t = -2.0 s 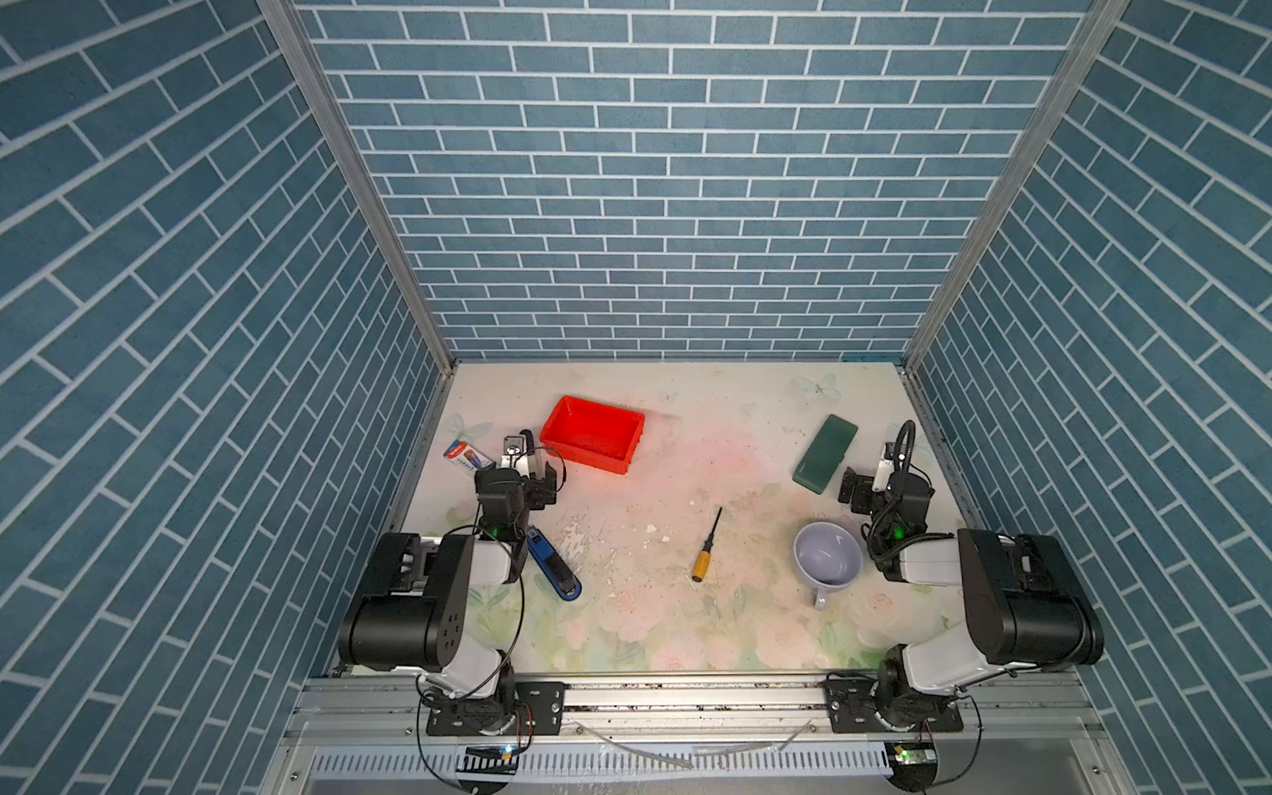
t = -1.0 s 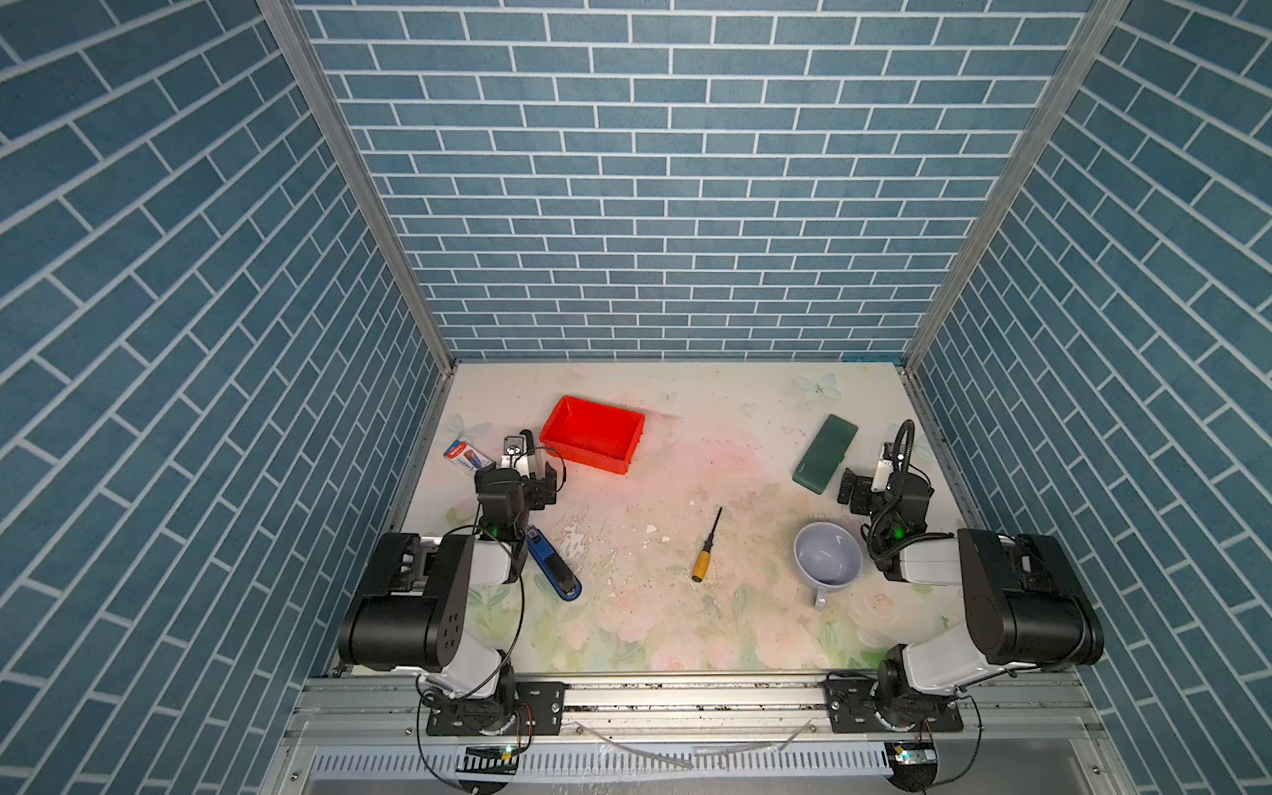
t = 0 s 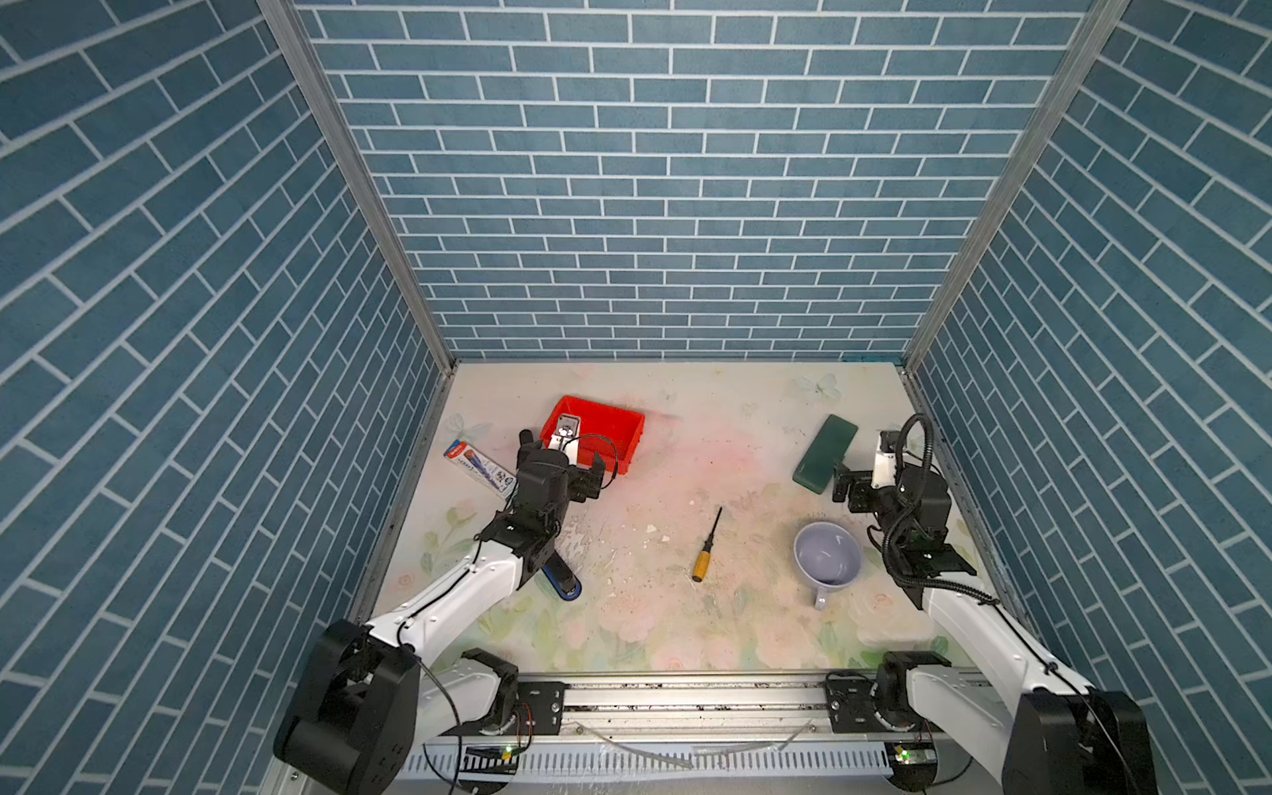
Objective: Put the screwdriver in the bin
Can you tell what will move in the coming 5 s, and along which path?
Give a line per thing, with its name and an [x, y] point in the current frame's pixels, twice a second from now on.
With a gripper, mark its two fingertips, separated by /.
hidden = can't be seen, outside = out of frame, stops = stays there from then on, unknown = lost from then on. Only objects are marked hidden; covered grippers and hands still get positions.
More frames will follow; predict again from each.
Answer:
screwdriver with orange handle: [706, 551] [706, 551] [706, 551] [706, 551] [706, 551] [707, 551] [709, 544] [696, 483] [642, 423] [603, 406] [598, 413]
left gripper: [535, 453]/[600, 457] [590, 478]/[649, 484] [656, 502]/[706, 511] [679, 535]/[724, 545] [685, 551]/[722, 562] [694, 554]/[715, 563] [698, 548]/[712, 556] [684, 487]/[700, 495] [636, 435]/[654, 435] [604, 420]/[617, 411] [602, 423]/[612, 413]
right gripper: [839, 469]/[902, 473] [805, 499]/[857, 497] [788, 539]/[829, 528] [785, 550]/[821, 538] [785, 551]/[821, 539] [785, 551]/[821, 539] [783, 549]/[821, 537] [775, 529]/[813, 519] [731, 509]/[779, 495] [700, 482]/[746, 472] [690, 477]/[735, 469]

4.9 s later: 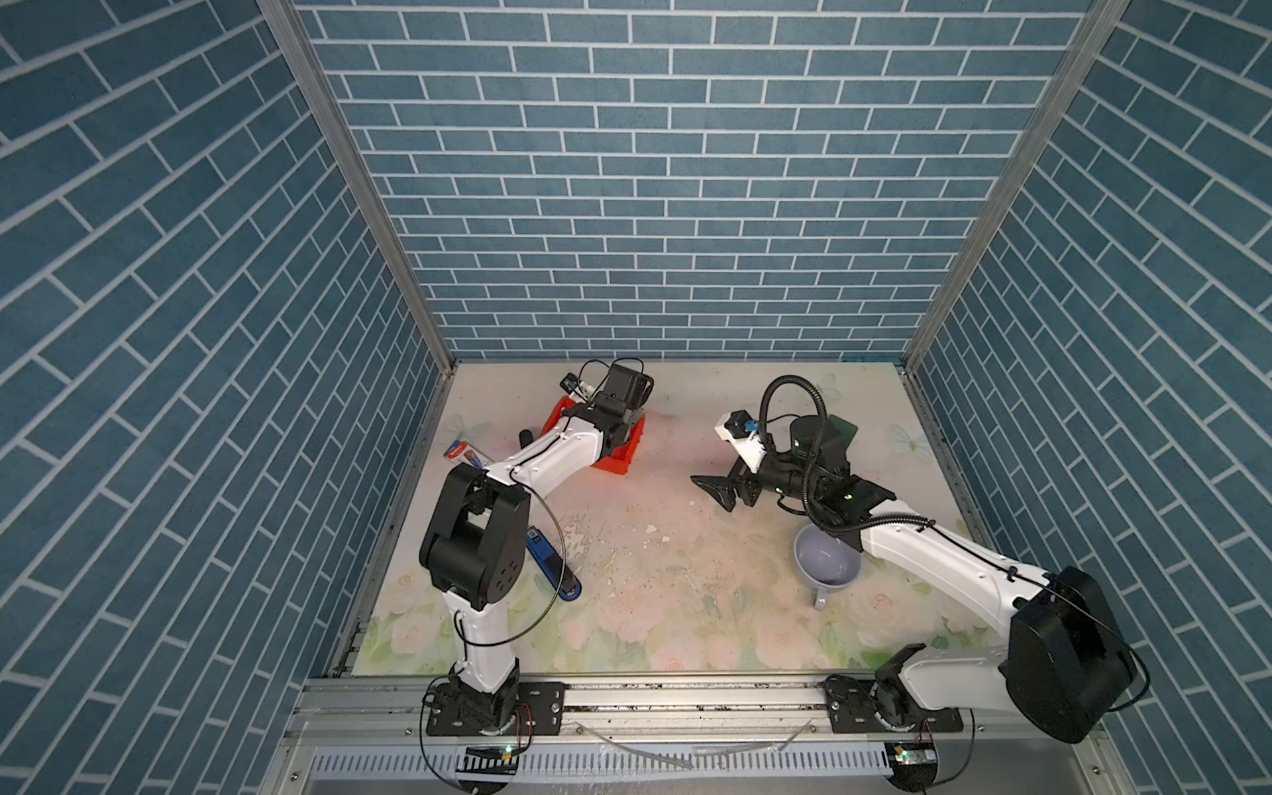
screwdriver with orange handle: [598, 411] [597, 420] [597, 429] [596, 437] stops
left gripper: [602, 421]/[612, 411] [602, 430]/[611, 420] [602, 439]/[611, 429] [598, 451]/[616, 429] [595, 436]/[631, 408] [559, 435]/[613, 421] [511, 454]/[581, 451] [472, 478]/[544, 471] [468, 481]/[537, 473] [479, 475]/[545, 470] [481, 473]/[547, 469]
right gripper: [690, 477]/[735, 469] [690, 477]/[736, 469] [691, 477]/[737, 469] [692, 477]/[737, 469] [695, 470]/[741, 462] [713, 464]/[761, 458] [777, 452]/[824, 454] [826, 476]/[883, 479] [835, 478]/[894, 482] stops

